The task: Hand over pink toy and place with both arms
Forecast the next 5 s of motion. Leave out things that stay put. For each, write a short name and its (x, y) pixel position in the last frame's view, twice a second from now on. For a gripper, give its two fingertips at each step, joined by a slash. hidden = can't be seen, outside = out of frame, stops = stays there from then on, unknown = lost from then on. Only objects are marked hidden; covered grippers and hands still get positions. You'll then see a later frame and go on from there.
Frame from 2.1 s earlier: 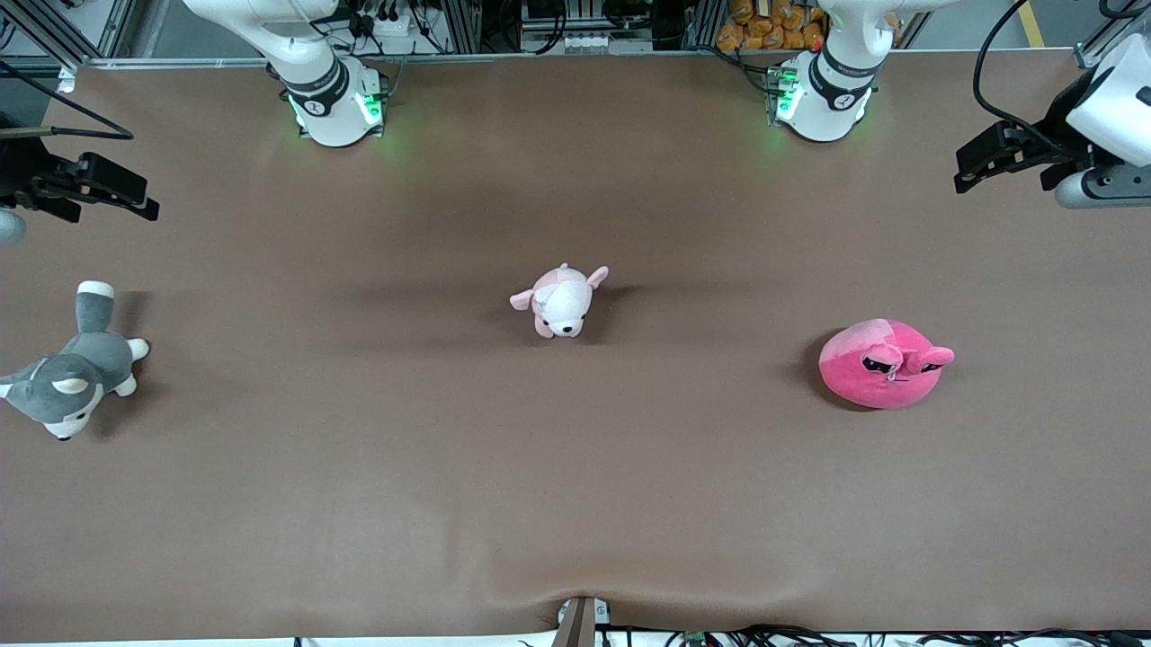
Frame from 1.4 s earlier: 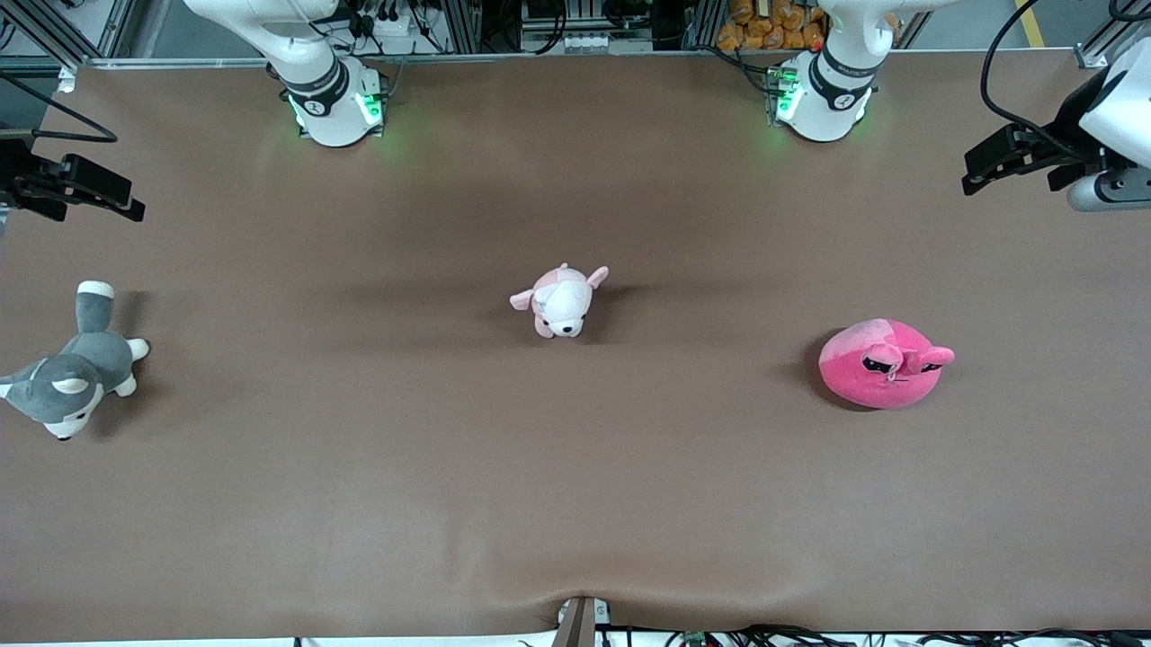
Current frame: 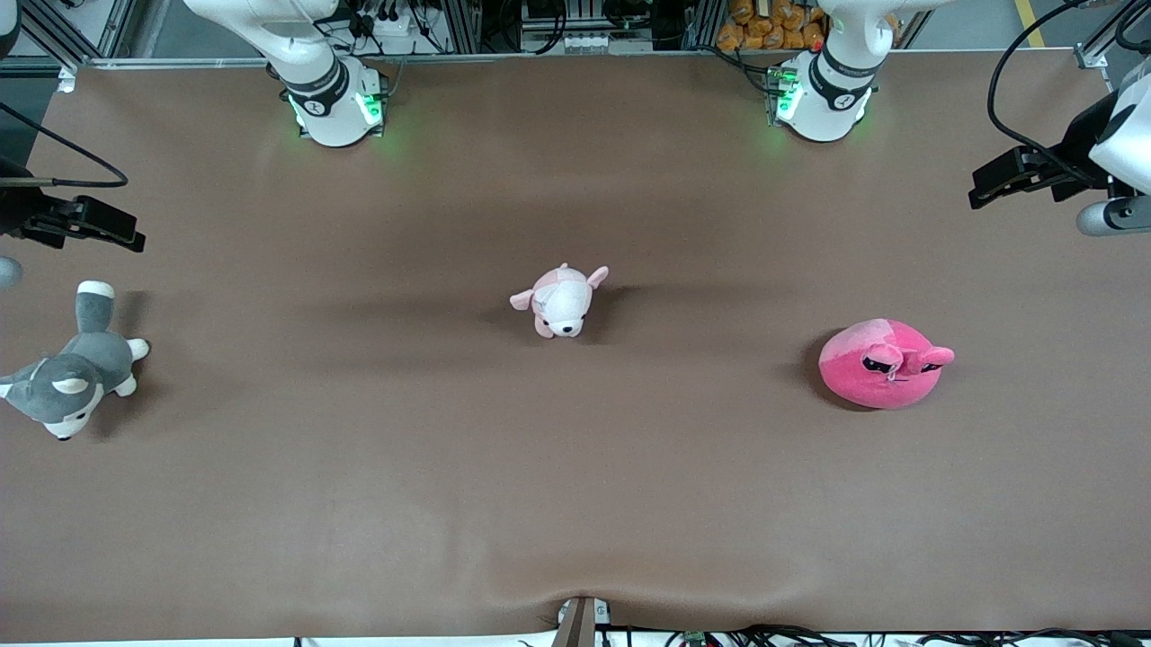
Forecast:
robot's left gripper: (974, 209)/(1051, 201) (979, 213)/(1055, 202) (994, 255)/(1060, 231) (977, 292)/(1022, 248) (988, 319)/(1016, 265) (981, 340)/(1006, 288) (974, 367)/(982, 310) (953, 385)/(948, 329) (943, 380)/(938, 331) (930, 376)/(927, 340) (923, 362)/(923, 355)
robot's right gripper: (66, 241)/(139, 244) (60, 242)/(133, 246) (53, 256)/(128, 259) (52, 266)/(125, 270) (111, 284)/(182, 283) stops

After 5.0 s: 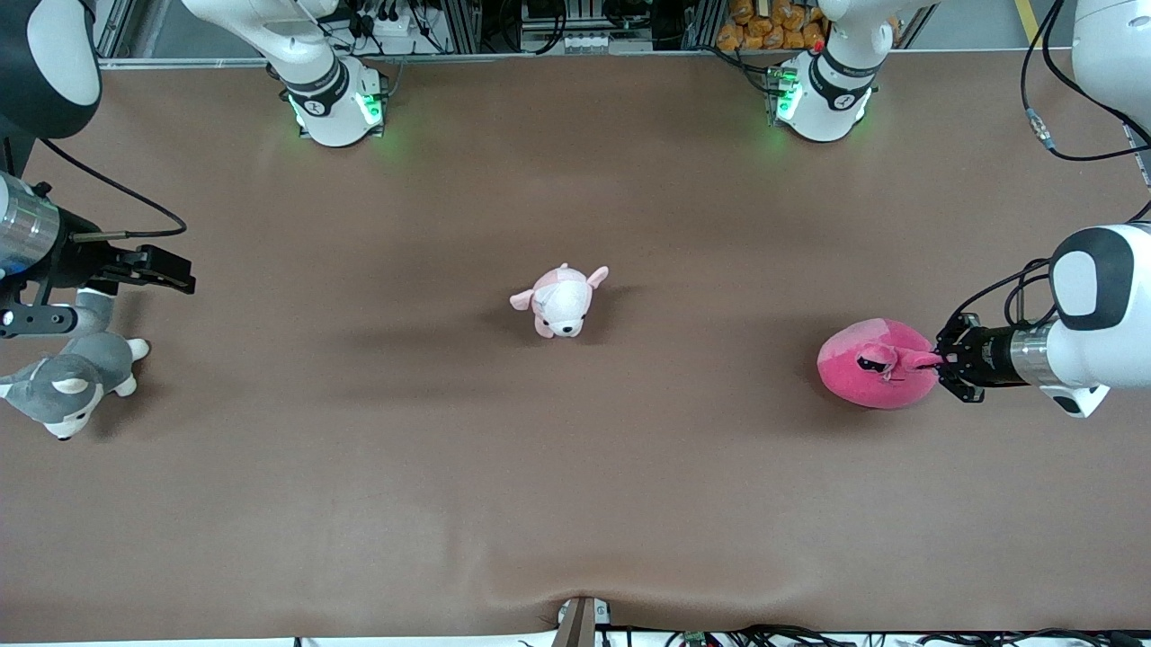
bright pink round plush toy: (879, 363) (876, 360) (866, 355) (821, 336) (734, 304) (678, 312) (622, 320) (596, 323) (591, 323) (546, 316) (510, 311)
robot's left gripper: (922, 362)/(922, 355) (912, 361)/(911, 354) (916, 337)/(917, 330) (866, 318)/(865, 311) (762, 272)/(761, 264) (668, 271)/(665, 263) (618, 284)/(615, 276) (620, 296)/(616, 288) (614, 293)/(611, 285) (568, 290)/(565, 282) (523, 277)/(519, 269)
robot's right gripper: (119, 287)/(190, 286) (119, 287)/(190, 286) (119, 287)/(190, 286) (119, 287)/(190, 286) (119, 287)/(190, 286) (119, 287)/(189, 286) (117, 287)/(188, 286) (117, 288)/(187, 286) (139, 307)/(209, 304) (198, 338)/(260, 329) (326, 334)/(385, 289)

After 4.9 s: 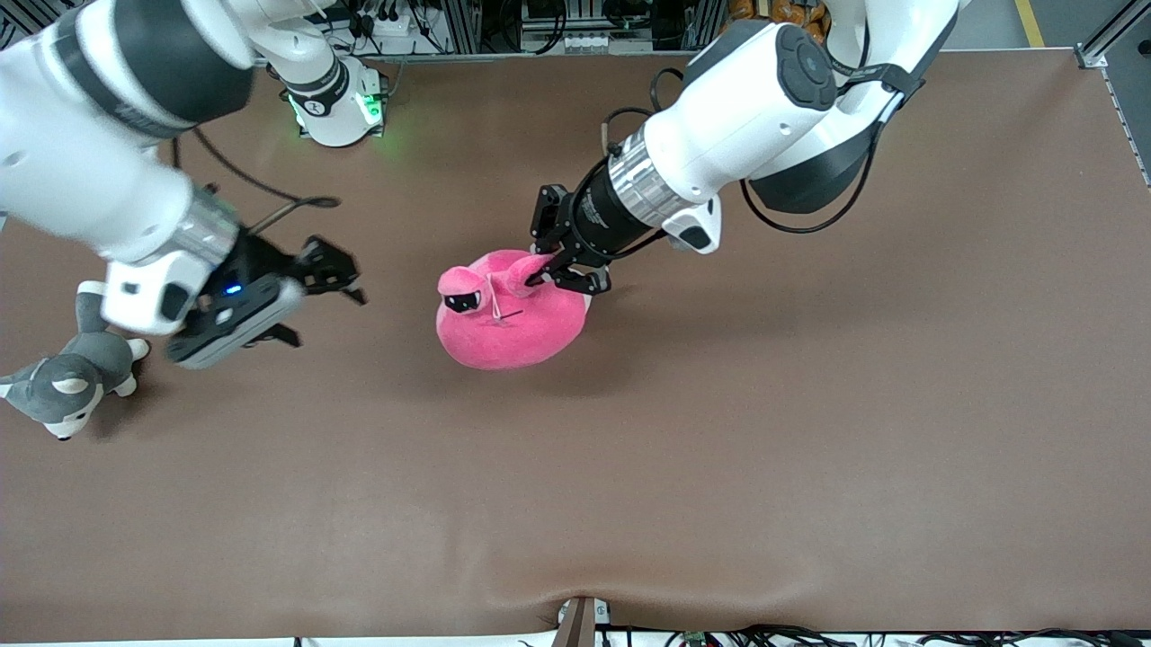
bright pink round plush toy: (511, 311) (506, 311) (502, 307) (504, 309) (512, 307) (506, 309) (440, 326) (334, 339) (284, 334) stops
robot's left gripper: (528, 277)/(524, 270) (517, 278)/(514, 270) (513, 275)/(510, 267) (515, 276)/(511, 269) (515, 277)/(512, 269) (519, 281)/(514, 271) (570, 328)/(539, 273) (676, 359)/(643, 291) (736, 344)/(739, 278) (826, 334)/(857, 279) (864, 308)/(916, 271)
robot's right gripper: (300, 339)/(360, 300) (370, 321)/(415, 259) (417, 302)/(455, 238) (437, 300)/(472, 238) (451, 309)/(481, 258) (466, 294)/(472, 284) (431, 309)/(436, 303) (282, 334)/(286, 329) (218, 325)/(220, 320) (237, 320)/(238, 315) (204, 344)/(216, 306)

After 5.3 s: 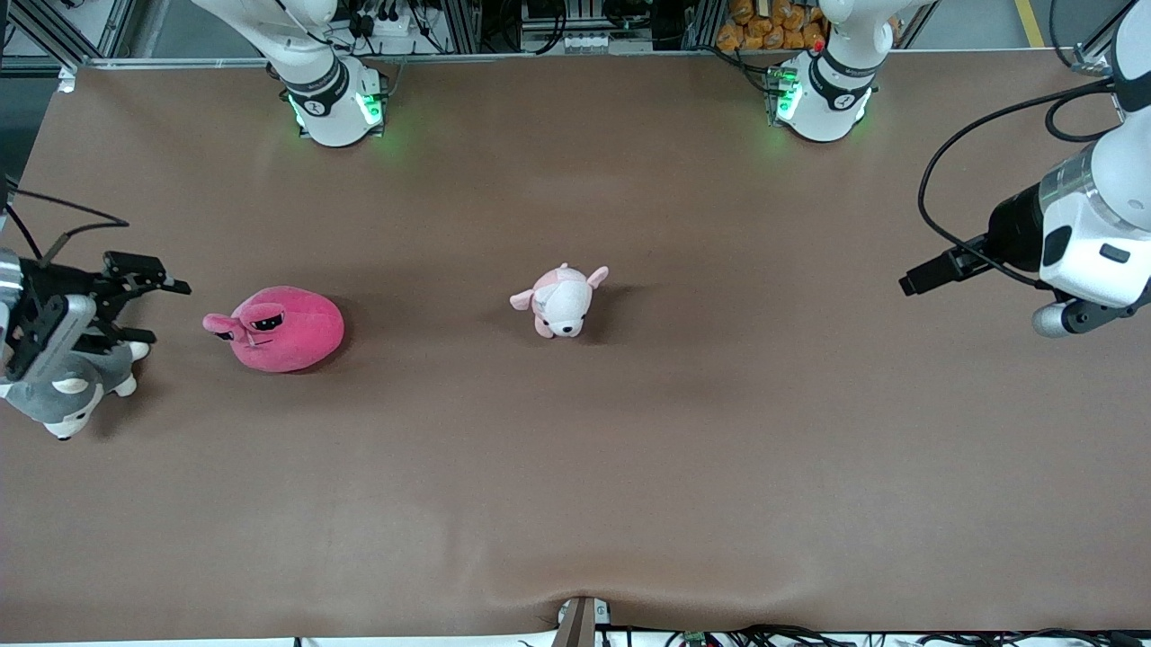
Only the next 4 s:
robot's left gripper: (906, 293)/(966, 266) (938, 252)/(1010, 238) (970, 210)/(1042, 195) (980, 200)/(1053, 184) (980, 198)/(1053, 184) (988, 189)/(1060, 174) (986, 185)/(1059, 170) (974, 180)/(1048, 167) (980, 175)/(1056, 162)
robot's right gripper: (157, 335)/(188, 290) (93, 260)/(163, 234) (69, 223)/(141, 226) (66, 215)/(135, 225) stops

